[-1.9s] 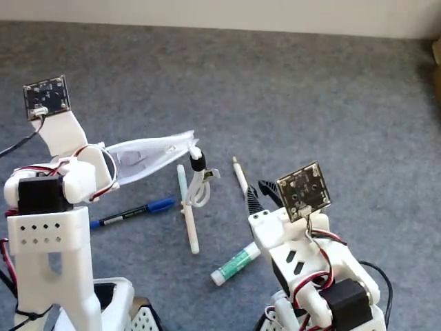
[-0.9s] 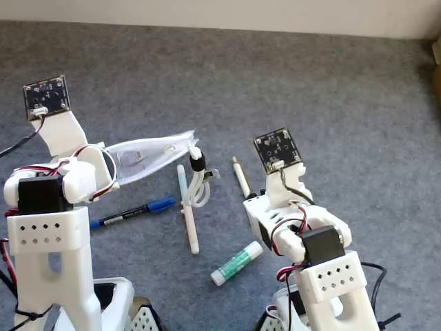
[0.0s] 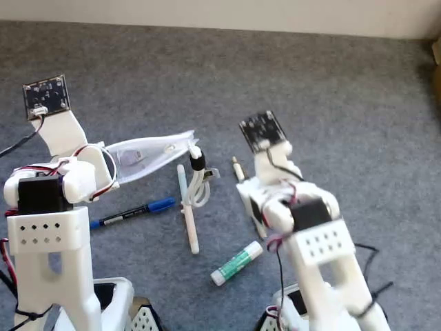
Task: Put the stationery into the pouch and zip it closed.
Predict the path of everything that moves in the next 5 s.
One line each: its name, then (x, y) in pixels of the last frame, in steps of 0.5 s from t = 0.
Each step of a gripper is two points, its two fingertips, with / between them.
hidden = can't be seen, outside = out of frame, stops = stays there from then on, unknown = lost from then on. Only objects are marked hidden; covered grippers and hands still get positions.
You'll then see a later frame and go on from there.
white mesh zipper pouch: (148, 159) (148, 159) (148, 159) (148, 159) (148, 159) (147, 154) (145, 150) (145, 157) (144, 164) (144, 167) (144, 168)
beige pen: (249, 199) (249, 199) (249, 199) (249, 199) (249, 199) (252, 202) (254, 194) (254, 182) (254, 170) (253, 155) (233, 147)
left gripper: (100, 165)/(102, 172) (100, 165)/(102, 172) (100, 165)/(102, 172) (100, 165)/(102, 172) (100, 165)/(102, 172) (99, 162)/(101, 169) (99, 159)/(101, 165) (96, 161)/(98, 168) (93, 164)/(94, 171) stops
right gripper: (245, 183)/(263, 179) (238, 181)/(256, 176) (237, 181)/(253, 176) (235, 181)/(251, 176) (238, 179)/(247, 176) (238, 175)/(247, 172) (240, 163)/(249, 161) (246, 149)/(256, 147) (251, 135)/(264, 134) (256, 121)/(270, 121) (238, 115)/(253, 114)

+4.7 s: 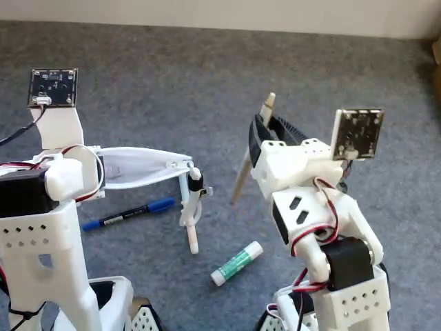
white mesh zipper pouch: (144, 168) (144, 168) (144, 168) (144, 169) (143, 172) (143, 174) (143, 174) (141, 174) (133, 174) (77, 165) (72, 166)
beige pen: (252, 149) (220, 145) (189, 142) (162, 136) (142, 133) (128, 169) (132, 175) (141, 177) (132, 177) hidden hidden
left gripper: (92, 167)/(92, 174) (92, 167)/(92, 174) (92, 167)/(92, 174) (92, 168)/(93, 175) (92, 170)/(93, 177) (92, 170)/(93, 177) (92, 170)/(93, 177) (90, 171)/(91, 178) (80, 173)/(81, 180) (29, 181)/(32, 187) (25, 183)/(28, 189)
right gripper: (258, 116)/(271, 116) (224, 115)/(240, 112) (190, 113)/(208, 108) (161, 109)/(180, 102) (137, 106)/(154, 99) (106, 161)/(119, 147) (108, 166)/(121, 149) (118, 172)/(134, 148) (127, 185)/(141, 161) (134, 197)/(147, 174) (147, 193)/(162, 174)

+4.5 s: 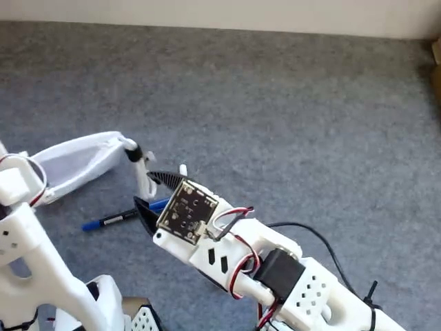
white mesh zipper pouch: (77, 165) (72, 166) (66, 167) (61, 168) (61, 168) (62, 168) (70, 166) (76, 165) stops
pastel blue and pink pen: (186, 209) (186, 209) (186, 209) (186, 209) (188, 209) (190, 208) (187, 202) (181, 185) (178, 170) (181, 166) (190, 173)
left gripper: (29, 181)/(32, 187) (25, 183)/(28, 189) (20, 185)/(24, 191) (16, 188)/(20, 194) (16, 188)/(20, 194) (17, 187)/(21, 193) (24, 183)/(28, 190) (30, 180)/(33, 187) stops
right gripper: (134, 197)/(147, 174) (147, 193)/(162, 174) (161, 188)/(176, 174) (174, 183)/(190, 174) (178, 179)/(191, 173) (180, 173)/(190, 170) (176, 162)/(185, 159) (170, 144)/(179, 141) (170, 128)/(178, 125) (172, 123)/(182, 120) (180, 128)/(191, 125)

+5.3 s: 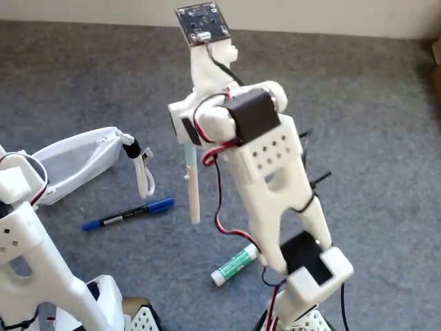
pastel blue and pink pen: (192, 170) (192, 191) (191, 211) (164, 205) (143, 185) (132, 168) (110, 157) (101, 156) (84, 171) hidden hidden
right gripper: (183, 125)/(195, 121) (178, 145)/(191, 139) (171, 167)/(186, 157) (158, 176)/(170, 165) (158, 173)/(169, 160) (163, 168)/(173, 154) (128, 149)/(139, 137) (112, 146)/(121, 135) (99, 170)/(107, 158) (98, 175)/(114, 152) (96, 181)/(121, 146)

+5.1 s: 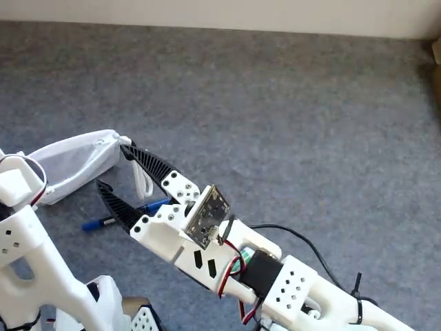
white mesh zipper pouch: (74, 165) (66, 164) (41, 163) stops
blue and black marker: (129, 214) (129, 214) (129, 214) (129, 214) (129, 214) (130, 214) (138, 207) (164, 195) (184, 191) (188, 189) hidden
left gripper: (28, 181)/(32, 187) (22, 182)/(26, 188) (5, 188)/(10, 193) stops
right gripper: (96, 181)/(121, 146) (110, 192)/(131, 157) (134, 198)/(155, 169) (142, 209)/(163, 186) (145, 216)/(165, 195) (143, 217)/(160, 198) (156, 213)/(166, 201) (178, 209)/(187, 200) (194, 204)/(203, 195) (184, 196)/(197, 183) (165, 188)/(179, 173)

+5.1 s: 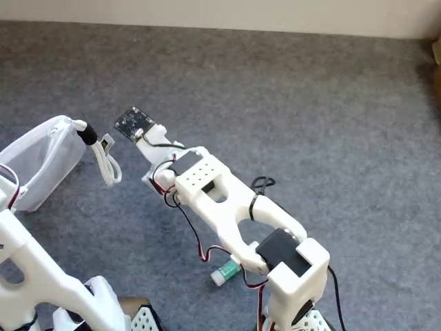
white mesh zipper pouch: (41, 163) (41, 163) (41, 163) (41, 163) (52, 160) (73, 155) (81, 153) (82, 153) stops
blue and black marker: hidden hidden hidden hidden (208, 203) (213, 185) (200, 165) (155, 159) (92, 153) (64, 148) (62, 128)
left gripper: (5, 188)/(10, 193) (5, 188)/(10, 193) (5, 188)/(10, 193) (5, 188)/(10, 193) (14, 182)/(19, 188) (32, 172)/(36, 179) (40, 170)/(44, 176) (41, 170)/(45, 177) stops
right gripper: (161, 186)/(176, 171) (163, 185)/(176, 172) (172, 192)/(180, 183) (176, 195)/(183, 187) (182, 188)/(190, 180) (189, 171)/(197, 163) (176, 149)/(185, 142) (127, 144)/(138, 136) (63, 138)/(75, 128) (32, 131)/(46, 119) (34, 108)/(49, 97)

